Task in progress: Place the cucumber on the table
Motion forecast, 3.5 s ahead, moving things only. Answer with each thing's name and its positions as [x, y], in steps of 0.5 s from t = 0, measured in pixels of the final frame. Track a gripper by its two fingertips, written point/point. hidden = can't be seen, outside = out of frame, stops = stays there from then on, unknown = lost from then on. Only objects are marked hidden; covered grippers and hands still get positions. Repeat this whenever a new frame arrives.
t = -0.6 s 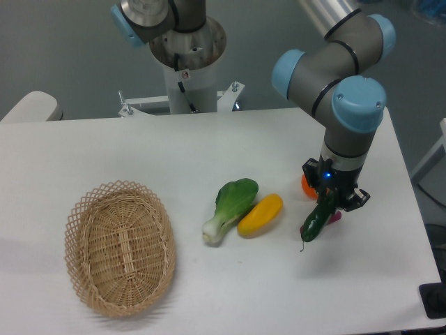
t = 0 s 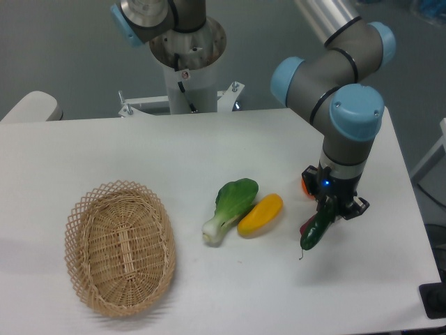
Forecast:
green cucumber: [321, 223] [313, 241] [293, 262] [262, 273] [247, 277] [244, 279] stops
gripper: [334, 217]/[322, 209] [332, 234]/[320, 225] [301, 264]/[292, 254] [266, 275]/[260, 263] [252, 279]/[247, 267] [251, 283]/[243, 266] [276, 292]/[252, 261] [321, 260]/[283, 239]

